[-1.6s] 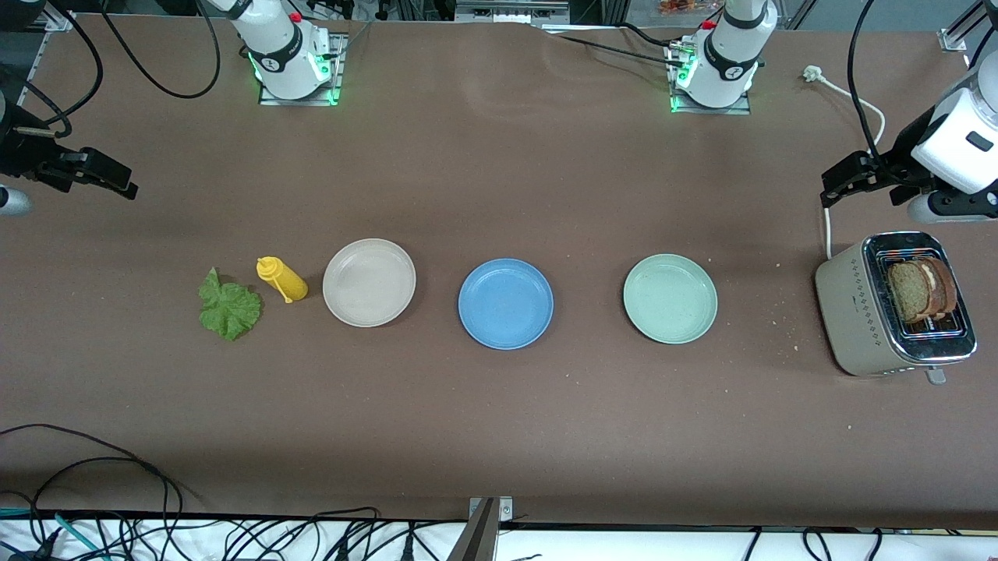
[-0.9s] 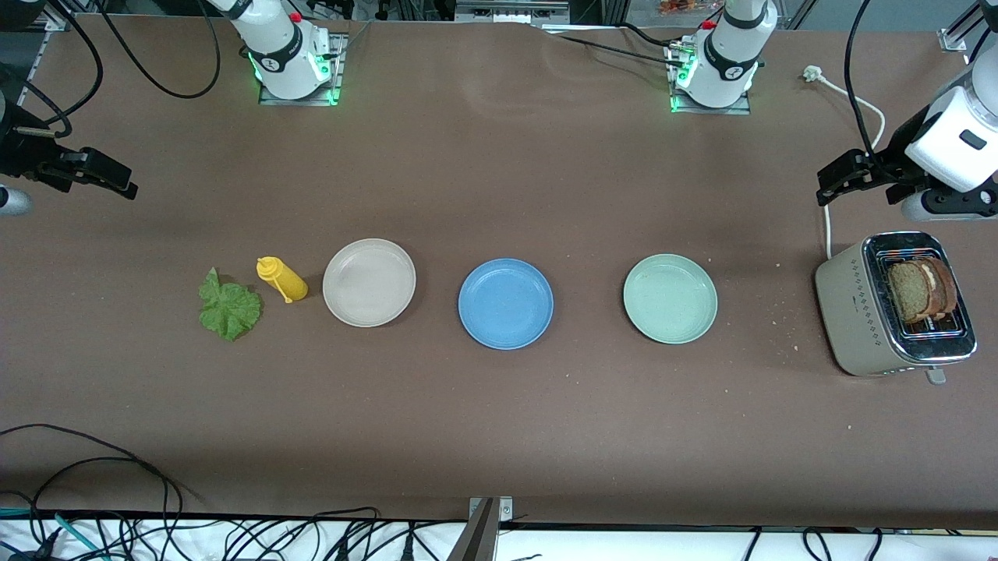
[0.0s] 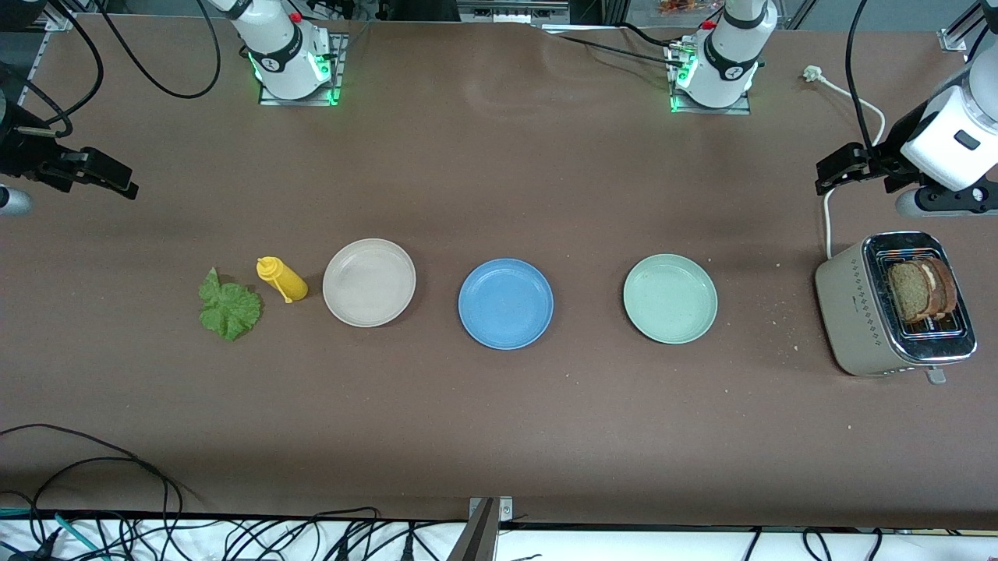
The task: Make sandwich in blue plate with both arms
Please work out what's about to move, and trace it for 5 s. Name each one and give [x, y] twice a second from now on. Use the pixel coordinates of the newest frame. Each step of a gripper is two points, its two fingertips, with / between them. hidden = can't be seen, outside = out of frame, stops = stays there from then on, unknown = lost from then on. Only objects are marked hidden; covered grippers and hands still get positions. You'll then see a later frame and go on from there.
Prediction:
robot's left gripper: [820, 187]/[884, 186] [822, 184]/[885, 183] [821, 182]/[884, 180] [818, 179]/[881, 178] [812, 178]/[876, 177] [801, 174]/[865, 175] stops

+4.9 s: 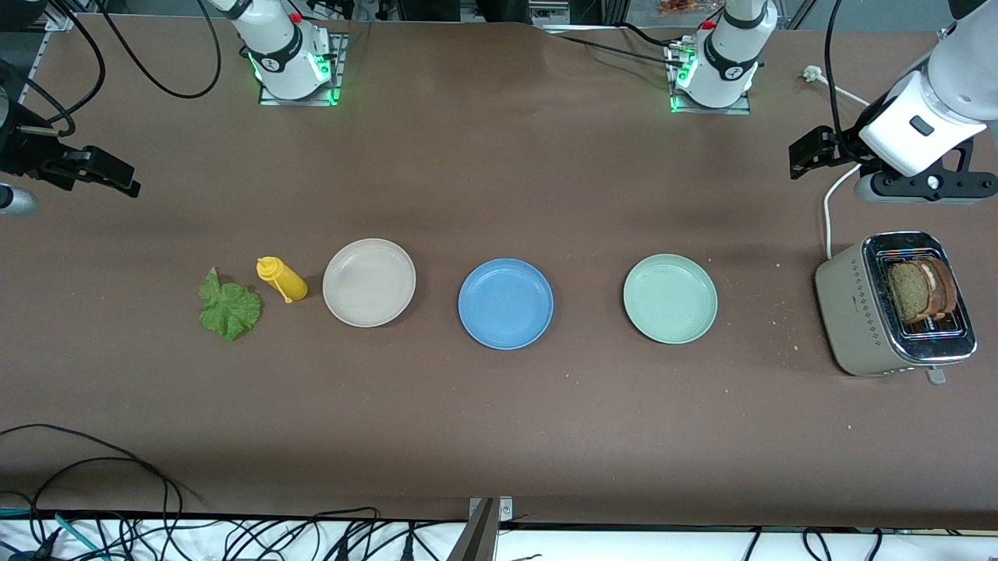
robot's left gripper: [795, 172]/[859, 173] [796, 172]/[861, 174] [803, 173]/[867, 174] [831, 176]/[895, 174] [848, 184]/[911, 179] [885, 250]/[944, 244] [881, 284]/[936, 284] [893, 290]/[945, 294] [893, 292]/[941, 295] [903, 294]/[915, 295] [927, 274]/[934, 274]

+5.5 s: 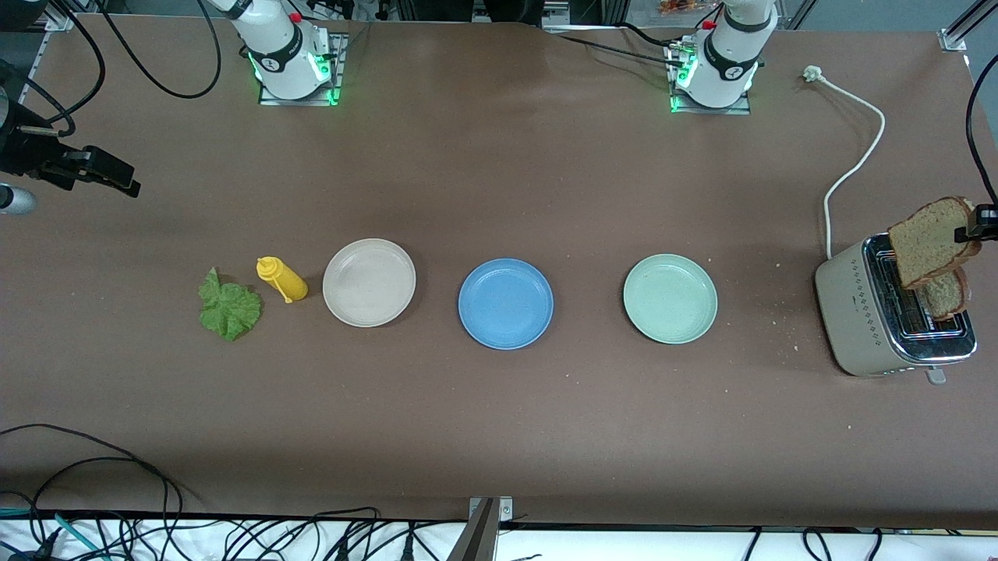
slice of bread: [933, 242] [900, 250] [803, 263] [665, 276] [559, 295] [520, 303] [503, 296] [496, 293] [505, 300] stops
robot's left gripper: [958, 236]/[964, 237] [923, 243]/[928, 245] [826, 260]/[831, 262] [685, 270]/[688, 271] [567, 300]/[569, 300] [539, 306]/[541, 306] [520, 296]/[522, 297] [510, 293]/[512, 293] [516, 303]/[532, 306] [589, 348]/[618, 353] [743, 306]/[789, 324]
robot's right gripper: [72, 183]/[134, 190] [72, 183]/[134, 190] [72, 183]/[134, 190] [72, 182]/[134, 190] [72, 182]/[133, 190] [71, 182]/[132, 190] [70, 182]/[132, 190] [70, 182]/[132, 189] [70, 182]/[132, 189] [70, 182]/[131, 190] [64, 202]/[123, 213]

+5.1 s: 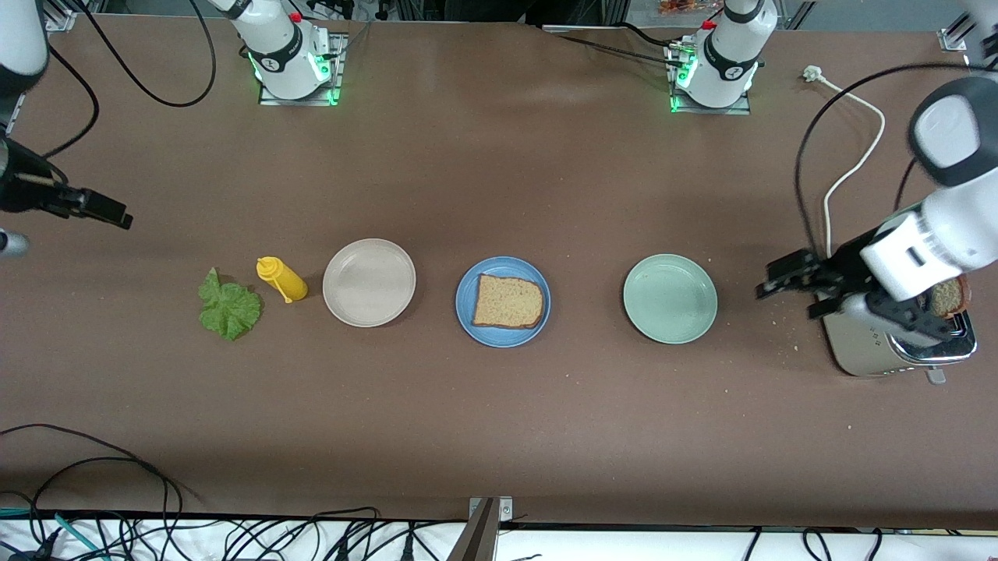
green lettuce leaf: [229, 307] [229, 307] [229, 307] [229, 306] [225, 302] [193, 292] [202, 278] [290, 283] [391, 291] [455, 305] [486, 313]
robot's left gripper: [761, 292]/[809, 311] [850, 209]/[910, 224] [839, 168]/[898, 175] [835, 162]/[893, 169] [844, 160]/[902, 166] [836, 159]/[895, 166] [837, 158]/[896, 166] [836, 157]/[896, 165] [841, 158]/[902, 165] [849, 159]/[911, 165] [849, 161]/[912, 167]
robot's right gripper: [69, 209]/[126, 220] [128, 260]/[177, 269] [178, 279]/[221, 287] [199, 278]/[238, 285] [218, 280]/[227, 282] [193, 274]/[196, 275] [181, 254]/[185, 255] [298, 247]/[301, 248] [389, 266]/[391, 267] [466, 280]/[469, 281] [488, 295]/[491, 296]

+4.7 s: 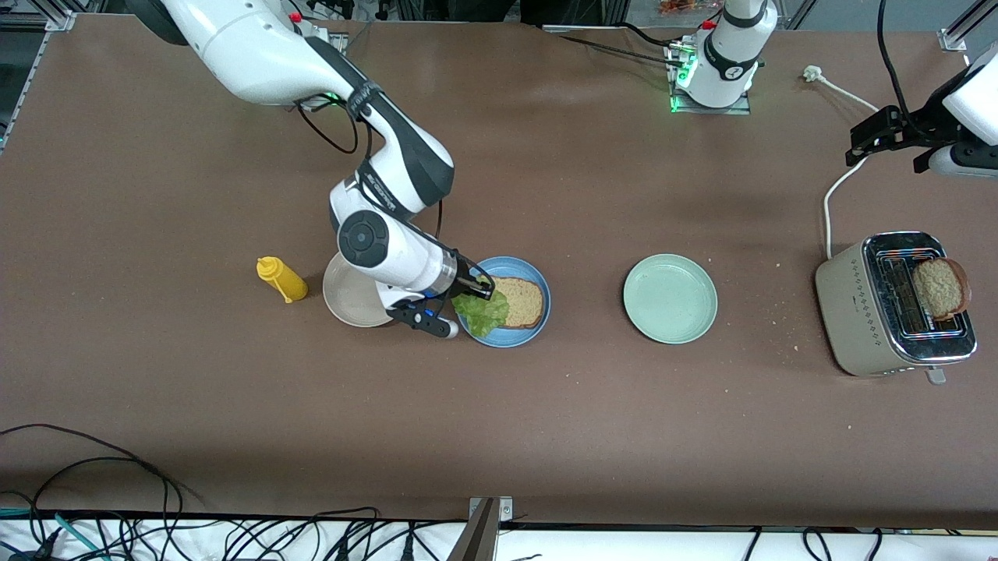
green lettuce leaf: [480, 310] [489, 314] [498, 319] [505, 323] stops
robot's right gripper: [479, 287]/[481, 288] [493, 298]/[501, 301] [482, 291]/[518, 301] [390, 268]/[438, 277] [272, 234]/[327, 232] [198, 234]/[248, 218] [186, 255]/[209, 221] [227, 287]/[233, 245] [262, 296]/[264, 253] [282, 294]/[282, 253] [290, 283]/[290, 268]

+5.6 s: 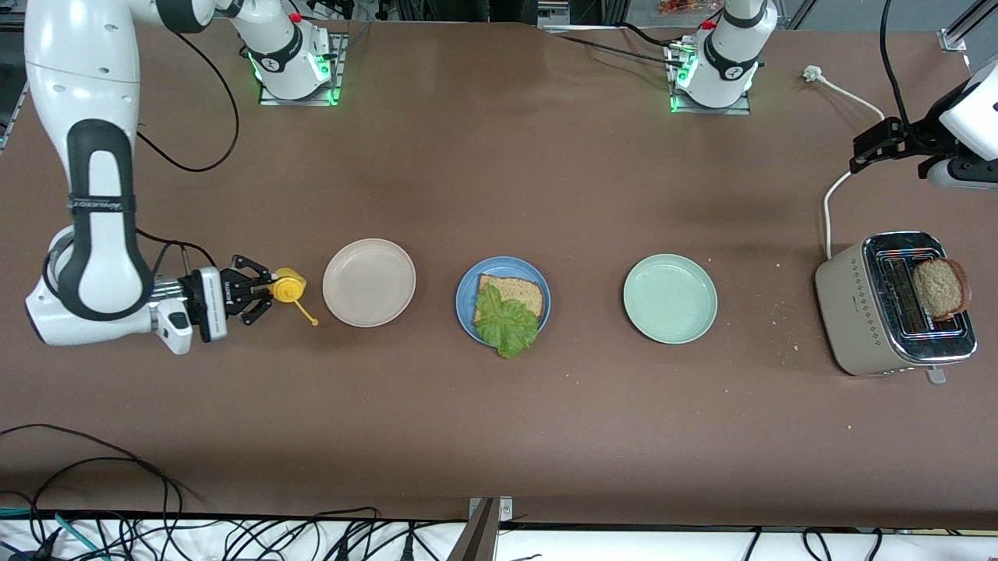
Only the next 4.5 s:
yellow mustard bottle: [287, 285] [329, 285] hidden hidden hidden [379, 280] [348, 271] [319, 265] [296, 268] [289, 275]
robot's left gripper: [854, 167]/[917, 172] [854, 167]/[917, 172] [855, 169]/[919, 174] [860, 175]/[925, 179] [863, 175]/[929, 179] [889, 176]/[954, 176] [914, 186]/[976, 181] [945, 223]/outside [932, 259]/[982, 251] [926, 277]/[974, 273]
robot's right gripper: [290, 280]/[290, 275] [325, 275]/[326, 273] [358, 284]/[358, 281] [388, 276]/[389, 272] [388, 282]/[387, 278] [389, 275]/[389, 272] [365, 261]/[365, 257] [313, 257]/[312, 254] [301, 263]/[299, 260] [292, 273]/[291, 270]

